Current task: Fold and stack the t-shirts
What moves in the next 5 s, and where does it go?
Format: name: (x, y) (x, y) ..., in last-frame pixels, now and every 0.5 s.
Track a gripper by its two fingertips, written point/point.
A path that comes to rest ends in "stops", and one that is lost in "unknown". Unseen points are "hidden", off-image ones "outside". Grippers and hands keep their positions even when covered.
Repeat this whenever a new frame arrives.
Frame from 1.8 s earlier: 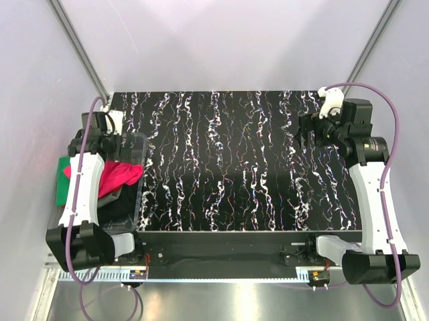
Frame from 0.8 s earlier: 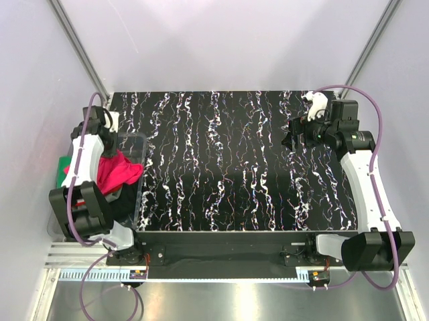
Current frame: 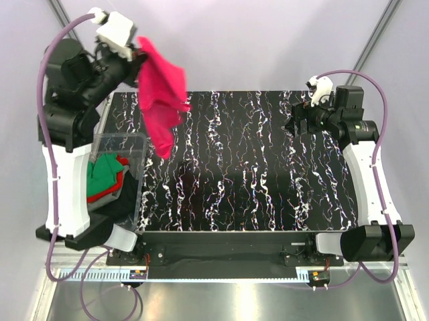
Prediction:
pink-red t-shirt: (162, 95) (211, 129) (215, 161) (215, 162) (215, 162) (216, 161) (214, 153) (224, 155) (245, 168) (248, 168) (249, 168)
robot's left gripper: (146, 52)/(146, 52) (208, 82)/(209, 83) (175, 109)/(194, 121) (117, 130)/(141, 137) (112, 135)/(137, 139) (111, 135)/(136, 139) (113, 134)/(139, 139) (120, 114)/(143, 120) (173, 147)/(186, 162) (206, 171)/(213, 188) (216, 173)/(222, 188)
robot's right gripper: (286, 126)/(306, 118) (292, 134)/(313, 123) (266, 159)/(275, 140) (218, 186)/(215, 170) (199, 197)/(194, 184) (197, 197)/(195, 192) (187, 144)/(187, 144) (257, 52)/(257, 52) (294, 142)/(294, 142) (291, 138)/(291, 138) (291, 135)/(291, 135)

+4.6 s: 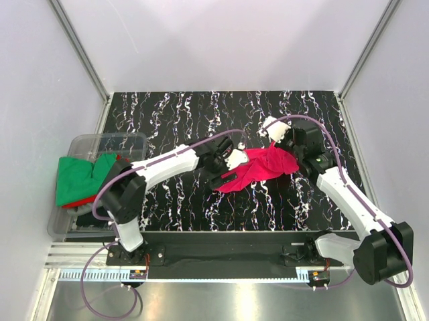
pink-red t-shirt: (248, 168) (250, 168) (255, 166) (260, 166) (263, 173) (266, 178) (269, 175) (269, 175) (270, 173) (260, 142) (250, 155)
robot's left gripper: (212, 170)/(219, 187) (216, 174)/(222, 189) (217, 184)/(217, 184) (197, 141)/(197, 141) (180, 137)/(184, 149) (196, 140)/(202, 150) (213, 186)/(214, 198) (223, 193)/(224, 205) (225, 197)/(225, 197) (198, 134)/(198, 134) (189, 137)/(189, 137)
robot's right gripper: (291, 135)/(291, 135) (291, 135)/(291, 135) (292, 134)/(292, 134) (307, 95)/(307, 95) (335, 108)/(335, 108) (297, 126)/(297, 126) (301, 110)/(301, 110) (301, 112)/(301, 112) (302, 114)/(302, 114) (318, 87)/(318, 87) (328, 99)/(328, 99)

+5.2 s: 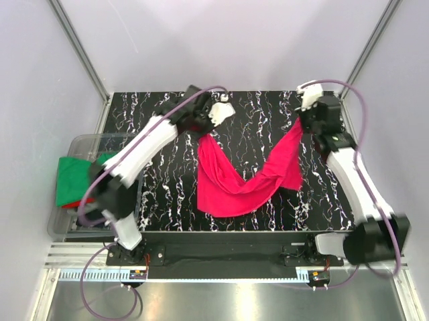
pink-red t-shirt: (245, 179) (243, 171) (244, 171) (247, 169) (247, 167) (249, 152) (252, 134) (261, 134) (263, 140) (258, 149) (246, 166)
robot's left gripper: (203, 134)/(204, 134) (198, 151)/(203, 158) (196, 175)/(200, 181) (194, 174)/(199, 180) (194, 174)/(198, 180) (193, 172)/(198, 178) (193, 153)/(197, 159) (193, 153)/(198, 160) (234, 147)/(239, 156) (239, 147)/(240, 148) (218, 140)/(218, 140)
robot's right gripper: (305, 117)/(305, 117) (289, 141)/(304, 132) (271, 143)/(281, 136) (255, 144)/(263, 137) (260, 143)/(268, 137) (264, 135)/(264, 135) (297, 45)/(297, 45) (314, 139)/(314, 139) (324, 128)/(324, 128) (327, 120)/(327, 120) (331, 121)/(331, 121)

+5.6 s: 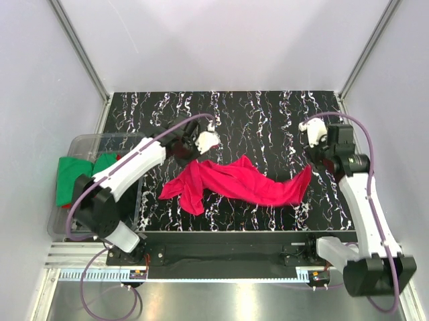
pink-red t-shirt: (233, 185) (233, 185) (233, 186) (233, 186) (232, 186) (231, 180) (228, 154) (233, 151) (238, 155) stops
robot's left gripper: (189, 162)/(189, 162) (185, 176)/(185, 176) (180, 184)/(180, 184) (177, 182)/(177, 182) (177, 181)/(177, 181) (176, 175)/(176, 175) (178, 135)/(178, 135) (188, 161)/(192, 166) (192, 157)/(196, 161) (189, 158)/(193, 163) (188, 158)/(192, 162)
robot's right gripper: (313, 161)/(321, 156) (262, 137)/(267, 132) (234, 161)/(236, 155) (222, 170)/(224, 162) (213, 169)/(215, 160) (216, 163)/(216, 163) (260, 105)/(260, 105) (278, 167)/(280, 165) (265, 125)/(267, 123) (254, 131)/(256, 130) (252, 133)/(255, 132)

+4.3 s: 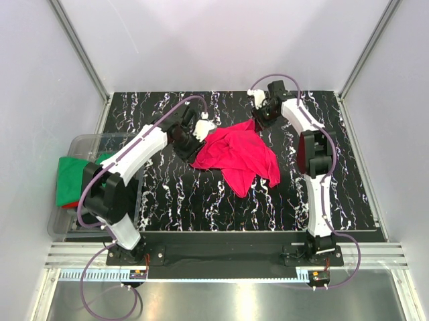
pink-red t-shirt: (238, 155) (238, 155) (238, 155) (238, 155) (245, 144) (249, 141) stops
robot's left gripper: (190, 158)/(193, 162) (189, 158)/(192, 162) (188, 158)/(192, 162) (188, 158)/(192, 162) (188, 154)/(192, 158) (197, 150)/(203, 158) (206, 156)/(209, 160) (204, 162)/(206, 164) (202, 158)/(205, 162) (201, 161)/(204, 164) (204, 159)/(204, 159)
robot's right gripper: (256, 131)/(257, 130) (253, 130)/(255, 129) (251, 134)/(255, 131) (252, 132)/(252, 132) (260, 100)/(260, 100) (273, 85)/(273, 85) (274, 90)/(274, 90) (274, 91)/(274, 91) (274, 91)/(274, 91) (274, 91)/(274, 91) (273, 95)/(273, 95)

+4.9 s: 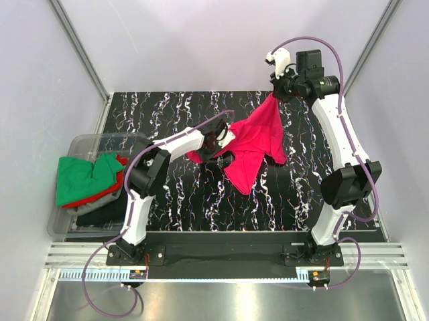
pink-red t-shirt: (249, 143) (251, 140) (259, 117) (263, 102) (335, 128) (363, 163) (285, 104) (231, 123) (218, 165) (220, 171) (220, 171)
robot's left gripper: (204, 160)/(204, 160) (200, 145)/(200, 145) (170, 92)/(170, 92) (151, 63)/(151, 63) (105, 59)/(105, 59) (160, 117)/(171, 128) (148, 119)/(164, 133) (151, 112)/(167, 125) (181, 127)/(192, 139) (182, 159)/(189, 170) (180, 160)/(188, 169)
robot's right gripper: (273, 95)/(273, 95) (280, 88)/(280, 88) (329, 45)/(329, 45) (364, 16)/(364, 16) (423, 46)/(423, 46) (358, 68)/(358, 68) (293, 8)/(293, 8) (288, 25)/(288, 25) (283, 113)/(283, 113) stops

